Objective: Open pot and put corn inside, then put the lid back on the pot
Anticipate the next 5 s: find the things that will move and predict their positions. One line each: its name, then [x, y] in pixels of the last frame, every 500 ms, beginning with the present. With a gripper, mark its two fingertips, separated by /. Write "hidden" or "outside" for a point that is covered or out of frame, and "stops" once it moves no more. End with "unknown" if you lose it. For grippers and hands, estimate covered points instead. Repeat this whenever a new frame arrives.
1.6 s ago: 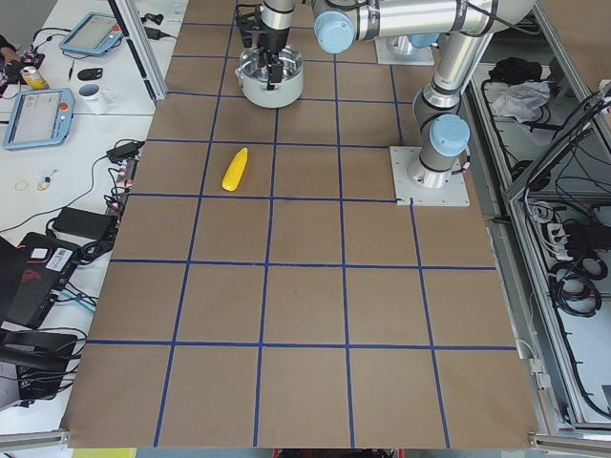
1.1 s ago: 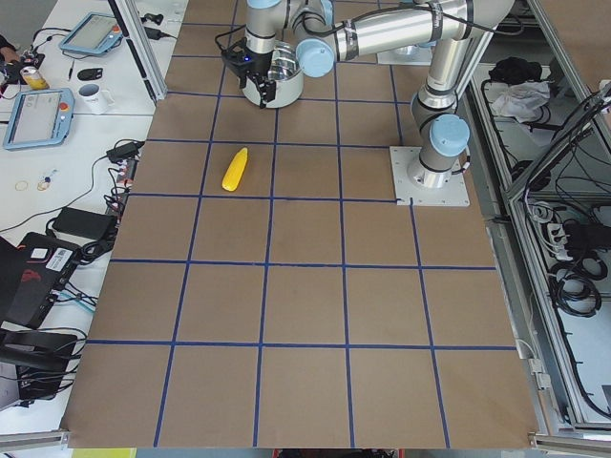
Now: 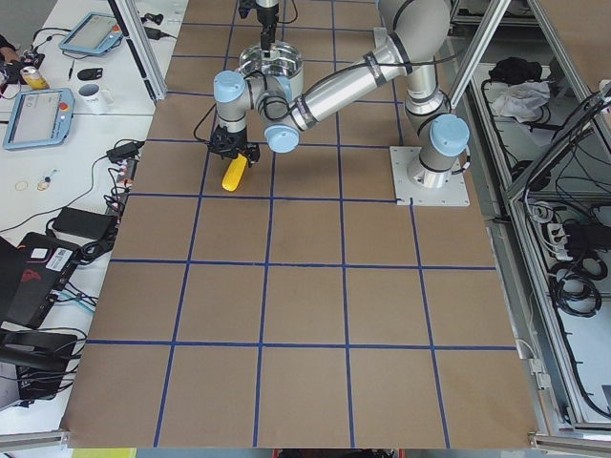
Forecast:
yellow corn cob: [235, 169] [235, 169] [234, 165] [233, 149] [231, 134] [235, 97] [248, 73] [261, 50] [264, 57] [266, 68] [266, 70]
glass pot lid: [270, 60] [270, 60] [270, 54] [269, 32] [269, 11] hidden hidden hidden hidden hidden hidden
robot's left gripper: [251, 168]/[226, 161] [250, 177]/[225, 172] [249, 182]/[225, 177] [245, 184]/[232, 182] [237, 163]/[225, 159] [237, 108]/[228, 105] [247, 70]/[246, 69] [258, 62]/[257, 61] [267, 74]/[256, 69] [272, 74]/[252, 64] [271, 65]/[252, 51]
robot's right gripper: [267, 60]/[271, 46] [268, 61]/[271, 51] [268, 60]/[270, 53] [263, 48]/[265, 41] [263, 12]/[264, 5] outside outside stops

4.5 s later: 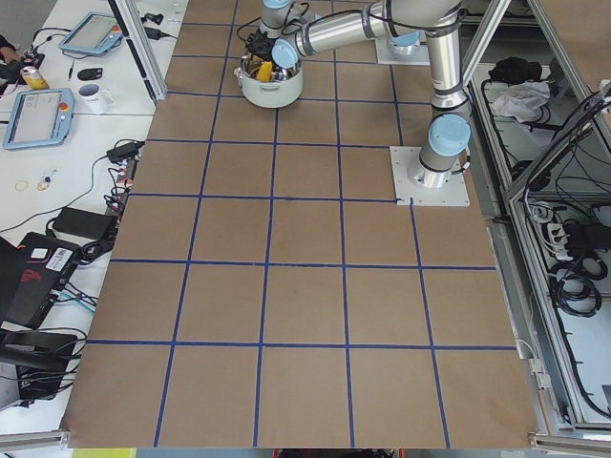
robot's left gripper: [272, 74]/[251, 64] [271, 64]/[252, 50] [266, 65]/[252, 45] [258, 84]/[251, 63] [265, 91]/[262, 72] [268, 88]/[268, 70] [268, 93]/[268, 76] stops
robot's right gripper: outside outside outside [260, 16]/[261, 9] [260, 43]/[261, 37] [263, 52]/[265, 46] [265, 55]/[266, 49] [267, 56]/[268, 50] stops

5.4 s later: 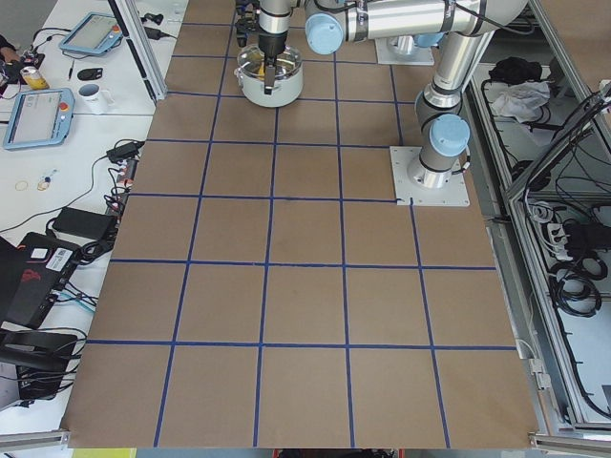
robot's right gripper: [267, 57]/[268, 51] [266, 57]/[267, 51] [266, 57]/[267, 51] [265, 57]/[267, 50] [265, 57]/[267, 50] [263, 54]/[267, 43] [261, 15]/[262, 3] outside outside stops

